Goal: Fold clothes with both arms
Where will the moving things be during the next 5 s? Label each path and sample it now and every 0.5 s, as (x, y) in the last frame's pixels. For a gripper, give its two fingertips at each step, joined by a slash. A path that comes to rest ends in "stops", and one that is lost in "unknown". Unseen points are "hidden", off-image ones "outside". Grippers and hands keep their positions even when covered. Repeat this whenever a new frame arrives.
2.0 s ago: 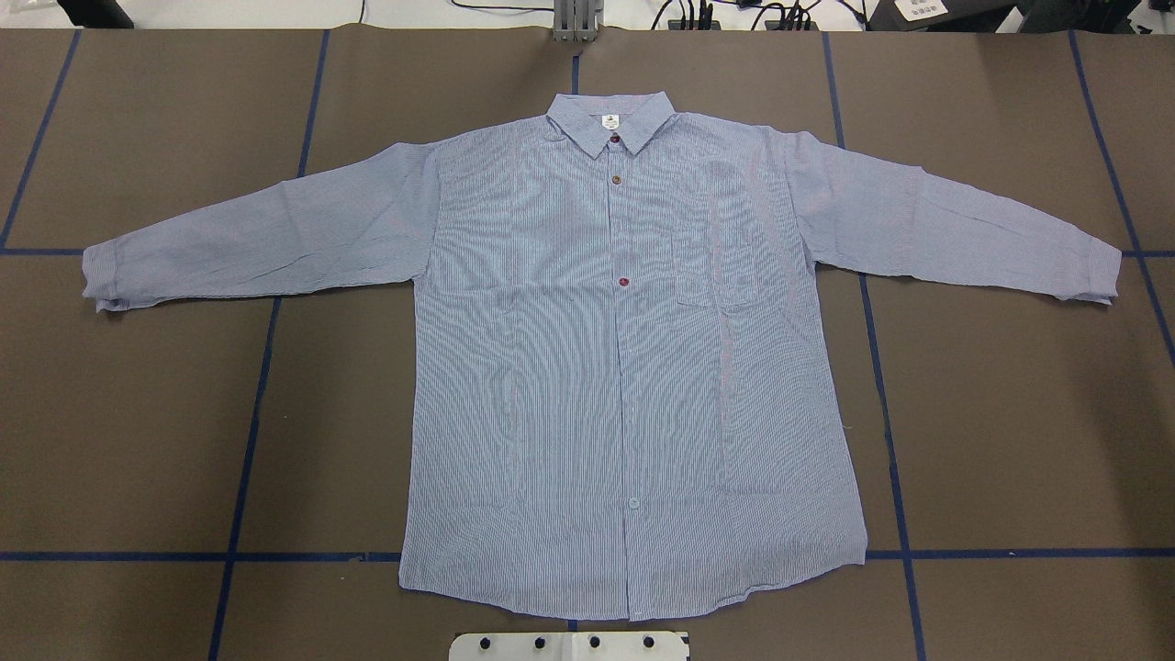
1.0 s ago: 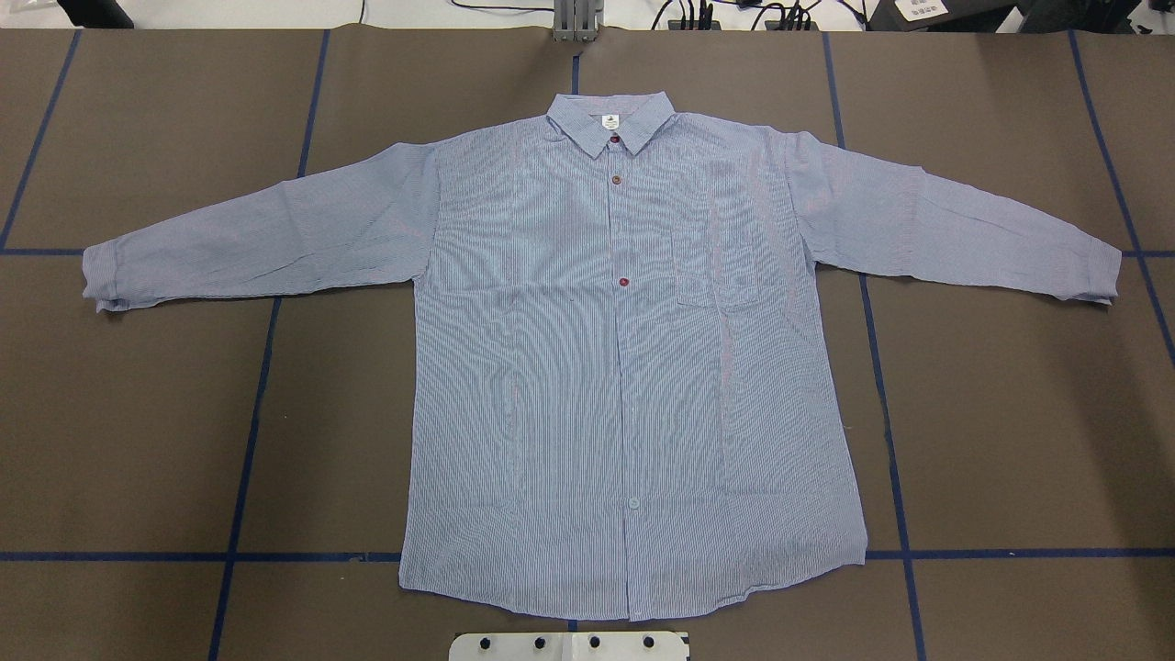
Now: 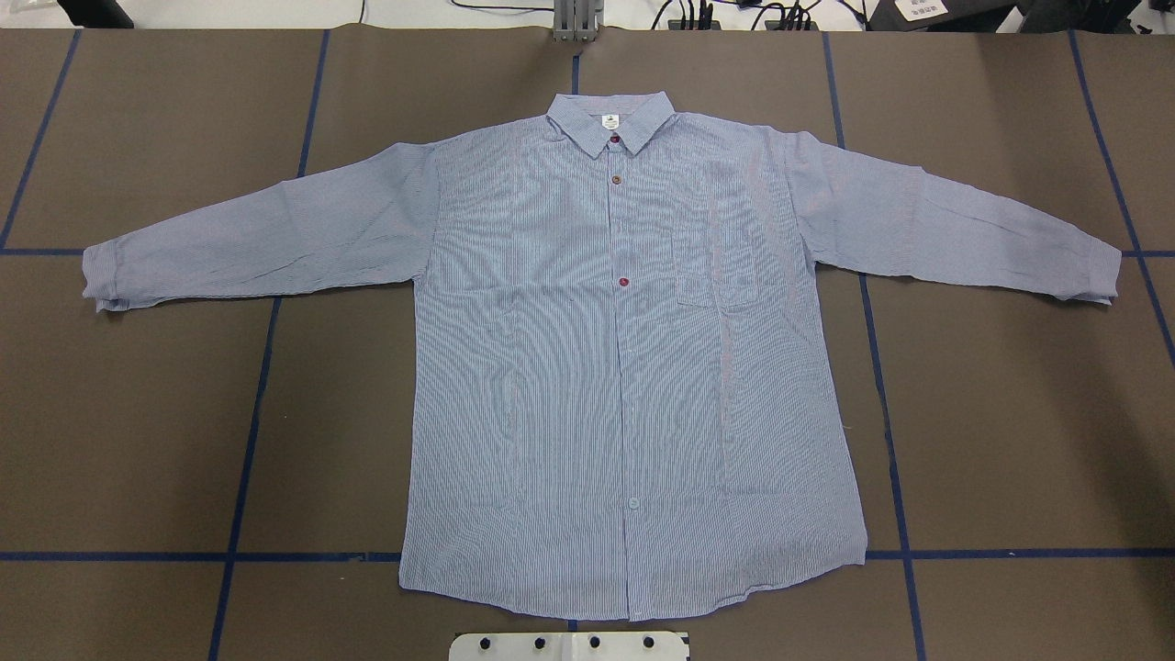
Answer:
robot's right gripper: outside (1141, 272)/outside (1100, 282)/(1155, 266) (1090, 300)/(1140, 279) (1093, 297)/(1129, 279) (1089, 290)/(1120, 274) (1094, 292)/(1120, 278) (1098, 295)/(1123, 281) (1100, 298)/(1126, 284) (1104, 296)/(1118, 289) (1108, 288)/(1108, 288)

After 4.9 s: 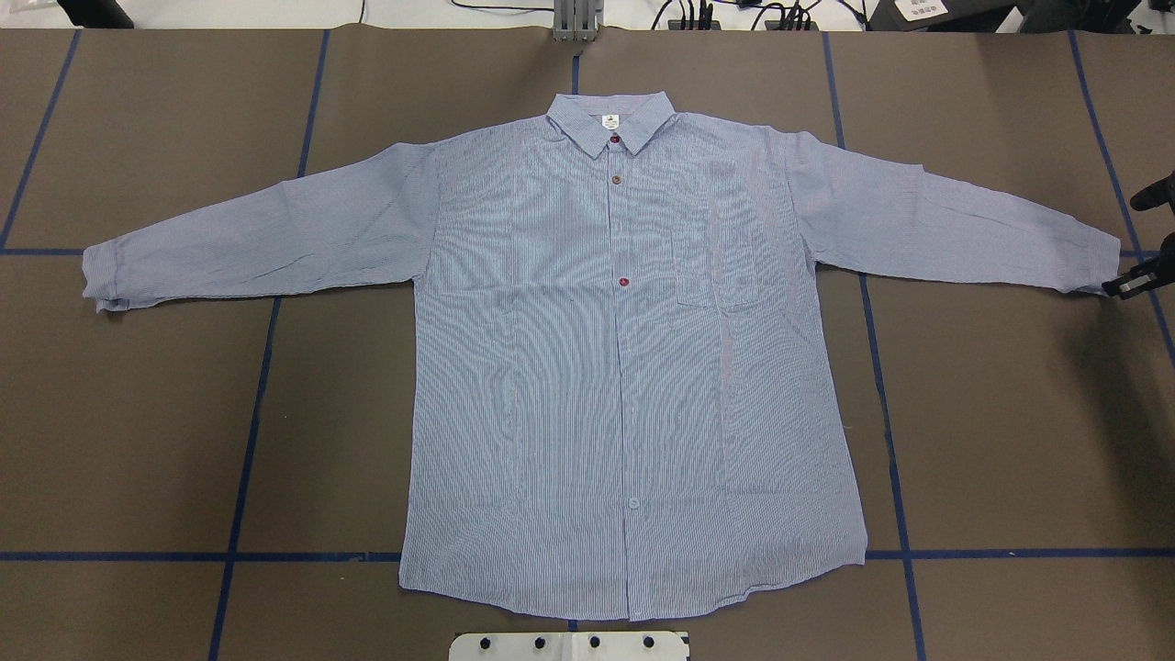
robot's right gripper: (1108, 290)/(1108, 290) (1113, 279)/(1114, 278) (1110, 282)/(1123, 277) (1094, 290)/(1134, 277) (1067, 291)/(1102, 274) (1074, 297)/(1102, 275) (1085, 299)/(1108, 276) (1085, 293)/(1103, 274) (1101, 275)/(1103, 274) (1107, 233)/(1108, 232) (1020, 165)/(1021, 164)

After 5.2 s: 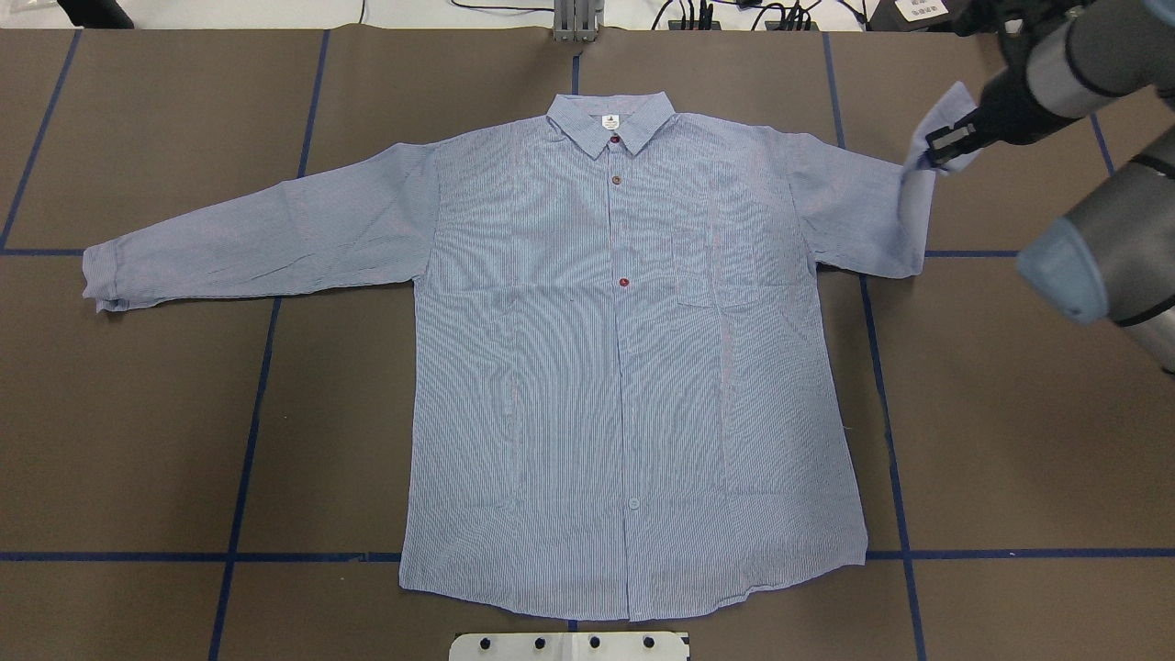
blue striped shirt: (599, 342) (588, 345) (579, 348) stops
robot's right gripper: (938, 160)/(939, 160) (735, 157)/(736, 157) (636, 116)/(637, 116) (566, 176)/(567, 176) (468, 174)/(508, 173) (490, 182)/(561, 175) (530, 197)/(596, 201) (538, 226)/(594, 233) (535, 234)/(585, 240) (532, 240)/(577, 245) (540, 241)/(564, 244)

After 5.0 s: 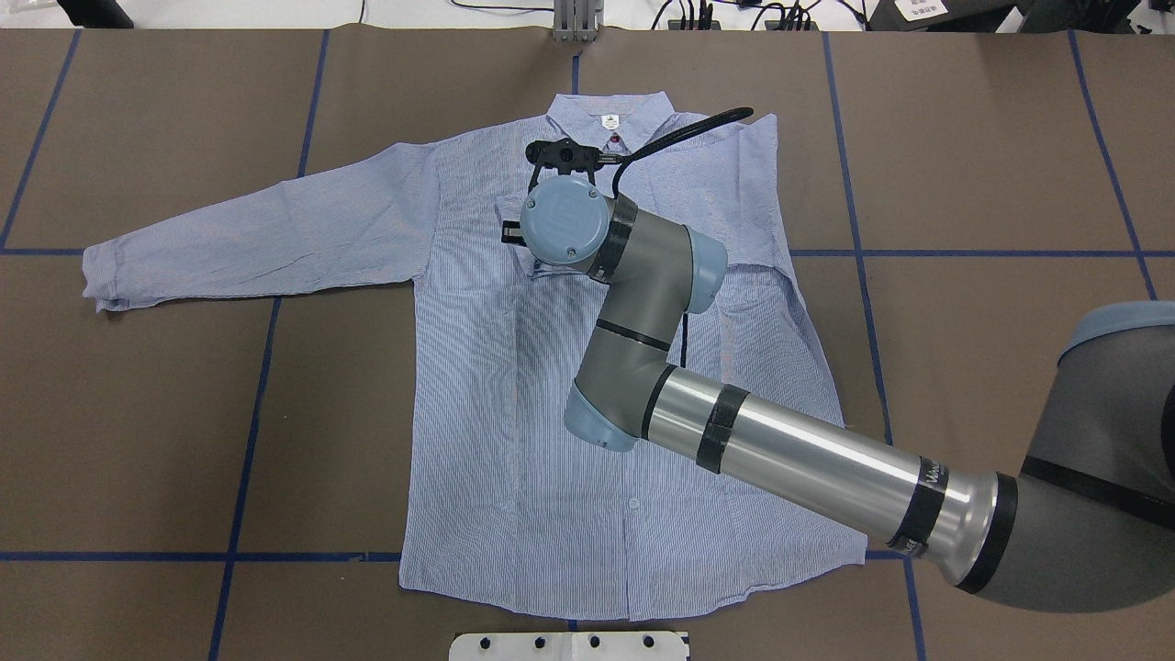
robot's left gripper: outside outside outside outside outside outside outside outside outside outside outside/(54, 226)
robot's right gripper: (540, 241)/(564, 244) (542, 237)/(542, 237) (510, 225)/(510, 225) (486, 236)/(486, 236) (457, 235)/(467, 236) (430, 212)/(488, 222) (495, 171)/(567, 178) (702, 157)/(780, 149) (987, 172)/(1063, 148) outside outside

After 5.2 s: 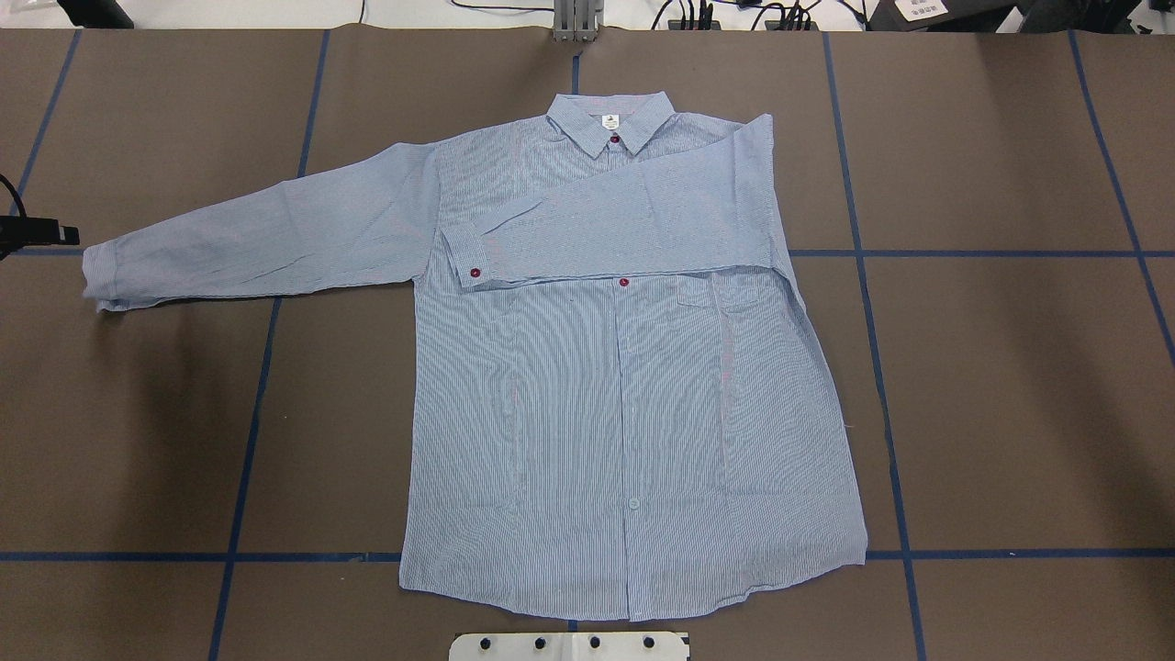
blue striped shirt: (575, 351) (575, 351) (575, 351) (575, 351) (575, 351) (575, 351) (575, 351) (575, 351) (587, 354) (599, 358) (608, 361)
robot's left gripper: (15, 240)/(73, 235) (54, 260)/(108, 251) (79, 281)/(132, 273) (77, 286)/(130, 278) (77, 289)/(131, 281) (81, 294)/(129, 286) (104, 290)/(123, 288) (125, 279)/(128, 279) (161, 247)/(165, 246) (295, 208)/(299, 207) (432, 212)/(436, 211)

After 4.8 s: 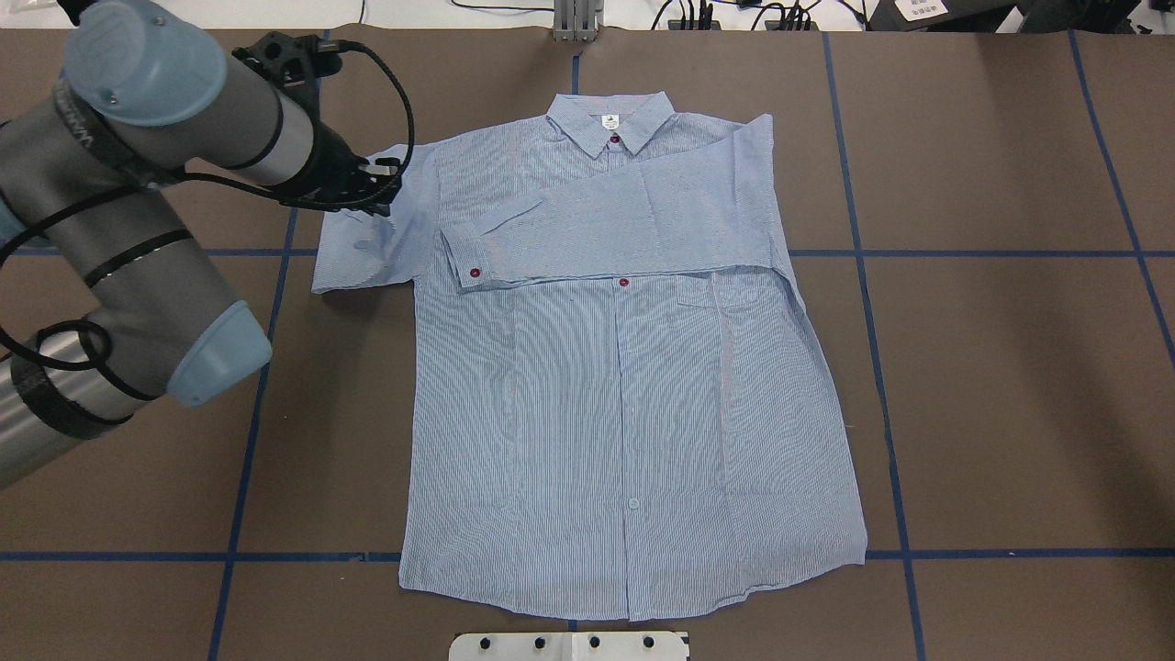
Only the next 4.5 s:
robot's left gripper: (375, 208)/(379, 208) (483, 206)/(488, 205) (563, 176)/(568, 175) (612, 196)/(617, 195) (661, 211)/(678, 205) (676, 210)/(742, 180) (649, 219)/(724, 192) (517, 272)/(598, 256) (408, 351)/(489, 344) (360, 434)/(438, 431)
robot's right gripper: outside outside outside outside outside outside outside (1156, 246)/outside (1025, 320)/(1098, 322) (931, 410)/(1010, 416)

